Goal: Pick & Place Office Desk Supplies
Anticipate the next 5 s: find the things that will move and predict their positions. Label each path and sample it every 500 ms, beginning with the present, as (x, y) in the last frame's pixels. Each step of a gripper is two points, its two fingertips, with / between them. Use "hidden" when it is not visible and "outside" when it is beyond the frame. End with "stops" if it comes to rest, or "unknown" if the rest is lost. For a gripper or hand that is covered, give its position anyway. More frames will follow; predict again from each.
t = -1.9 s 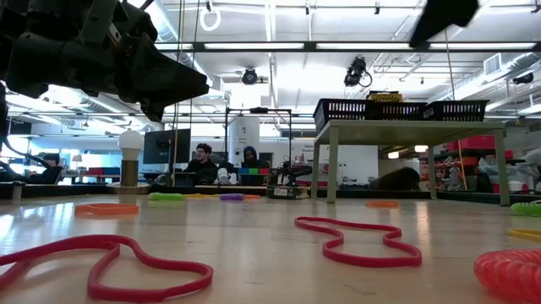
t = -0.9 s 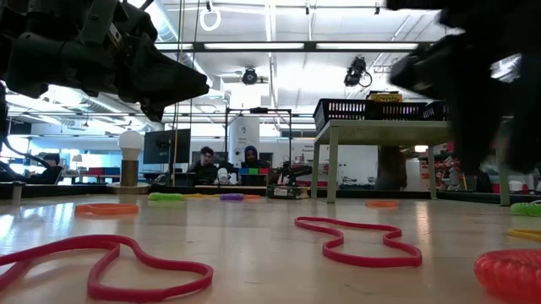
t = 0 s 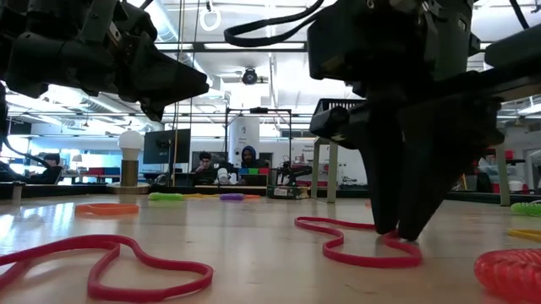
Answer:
red rubber band: (358, 241) (347, 225) (385, 118) (420, 87) (449, 63) hidden hidden hidden hidden hidden hidden
robot's left gripper: (208, 88)/(206, 80) (208, 88)/(206, 80) (208, 87)/(206, 79) (208, 88)/(206, 79) (208, 88)/(206, 80) (208, 88)/(206, 80) (208, 88)/(206, 80) (208, 87)/(206, 79) (210, 77)/(208, 68) (219, 127)/(223, 121) (179, 185)/(184, 184)
robot's right gripper: (415, 243)/(393, 239) (370, 192)/(370, 192) (366, 67)/(366, 67) (391, 25)/(391, 25) (436, 55)/(436, 55) (444, 84)/(450, 81) (419, 72)/(427, 71) (367, 72)/(367, 73) (362, 79)/(362, 80) stops

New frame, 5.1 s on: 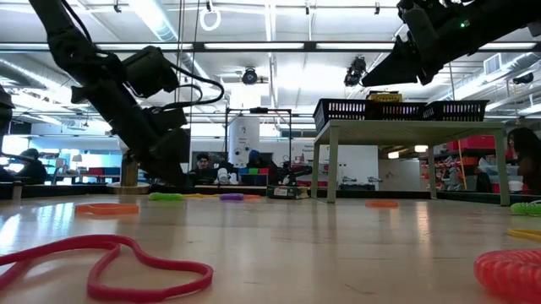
green spiral hair tie: (167, 197) (167, 197) (168, 197) (240, 127) (279, 104) (283, 112) (285, 114) (286, 109) (285, 97) (288, 81) (308, 71)
robot's left gripper: (178, 184)/(183, 184) (167, 193)/(171, 194) (169, 197)/(170, 197) (237, 128)/(238, 128) (278, 101)/(279, 101) (284, 103)/(285, 103) (280, 106)/(281, 105) (280, 104)/(283, 102) (271, 93)/(280, 82) (249, 49)/(246, 30) (234, 67)/(228, 52)
robot's right gripper: (363, 81)/(363, 82) (363, 82)/(363, 82) (363, 82)/(363, 82) (331, 85)/(332, 87) (290, 89)/(296, 104) (289, 89)/(292, 97) (289, 95)/(297, 112) (289, 97)/(291, 102) (291, 95)/(291, 96) (288, 63)/(289, 64) (303, 60)/(304, 60)

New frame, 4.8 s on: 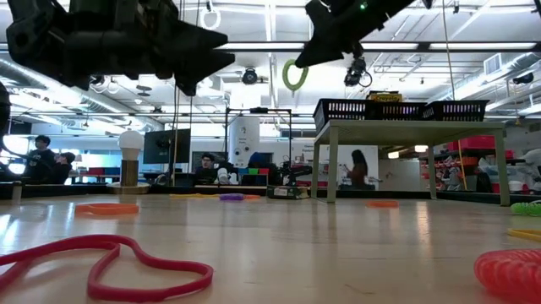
green spiral hair tie: (295, 74) (326, 67) (345, 88) hidden hidden hidden hidden hidden hidden hidden hidden
yellow rubber band: (529, 235) (529, 235) (529, 235) (529, 235) (529, 235) (529, 235) (529, 235) (529, 235) (529, 235) (529, 226) (505, 178)
robot's left gripper: (234, 58)/(227, 41) (233, 69)/(227, 53) stops
robot's right gripper: (296, 63)/(297, 63) (327, 58)/(328, 59) (346, 92)/(347, 92) (342, 96)/(350, 95) (366, 61)/(366, 61) (499, 79)/(499, 79) outside outside outside outside (477, 78)/(477, 78)

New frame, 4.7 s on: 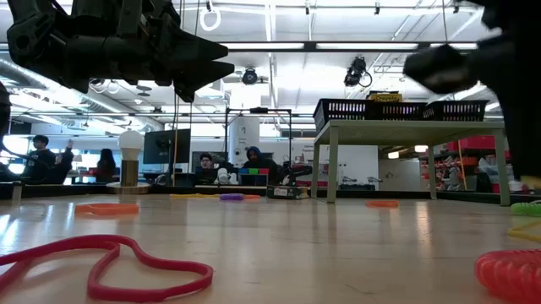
yellow rubber band: (528, 220) (489, 150) (449, 81) (431, 51) (441, 74) hidden hidden hidden hidden hidden hidden
robot's right gripper: (535, 187)/(534, 187) (443, 36)/(443, 36) (401, 7)/(401, 7) (428, 25)/(428, 25) (441, 61)/(441, 61) (438, 90)/(441, 89) (427, 90)/(439, 86) (414, 61)/(415, 61) (398, 41)/(398, 42) (404, 120)/(404, 120) (404, 129)/(404, 129)

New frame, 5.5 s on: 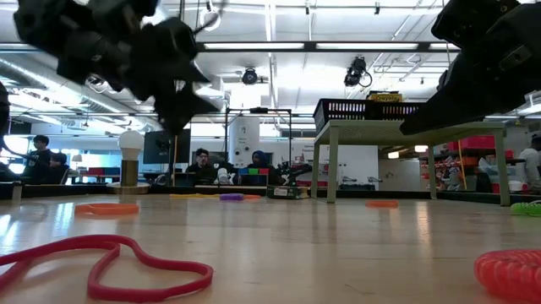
orange rubber band: (107, 209) (107, 209) (107, 209) (161, 192) (230, 172) (267, 155) (277, 157) (292, 169) (314, 195) (387, 121) (404, 48)
robot's left gripper: (220, 109)/(213, 83) (155, 164)/(148, 159) (131, 212)/(117, 214) (178, 172)/(178, 171) (258, 124)/(258, 124) (274, 145)/(274, 145) (280, 139)/(280, 139) (273, 119)/(270, 113) (271, 123)/(269, 121) (213, 60)/(203, 46) (226, 82)/(229, 73)
robot's right gripper: (404, 129)/(404, 129) (405, 129)/(404, 130) (405, 131)/(405, 131) (405, 131)/(405, 131) (358, 135)/(358, 137) (293, 142)/(298, 158) (277, 149)/(281, 156) (289, 165)/(289, 165) (306, 177)/(306, 177) (367, 113)/(367, 113) (396, 44)/(396, 44)

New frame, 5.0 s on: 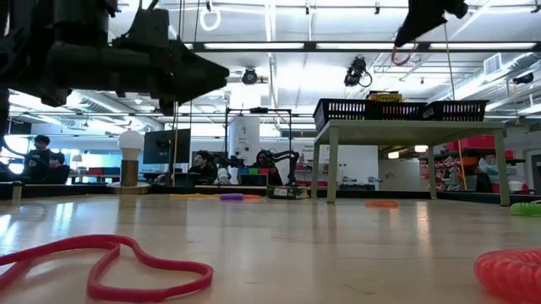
orange rubber band: (404, 48) (441, 93) hidden hidden hidden hidden hidden hidden hidden hidden hidden
red spiral hair tie: (517, 274) (517, 274) (517, 274) (517, 274) (517, 274) (517, 274) (517, 274) (517, 274) (517, 274) (496, 238) (444, 148)
robot's left gripper: (226, 82)/(229, 73) (229, 102)/(230, 100) (230, 105)/(230, 102) (230, 106)/(230, 104) (228, 114)/(229, 112) (228, 117)/(229, 115) (229, 113)/(228, 111) (227, 115)/(226, 113) (227, 115)/(226, 113) (225, 120)/(225, 118) (224, 125)/(224, 122)
robot's right gripper: (396, 44)/(396, 44) (435, 85)/(436, 85) (439, 104)/(449, 98) (425, 87)/(446, 80) (428, 85)/(452, 79) (438, 95)/(458, 90) (441, 61)/(441, 61) (466, 49)/(463, 51) (539, 149)/(516, 154) outside/(518, 258) (459, 183)/(451, 183)

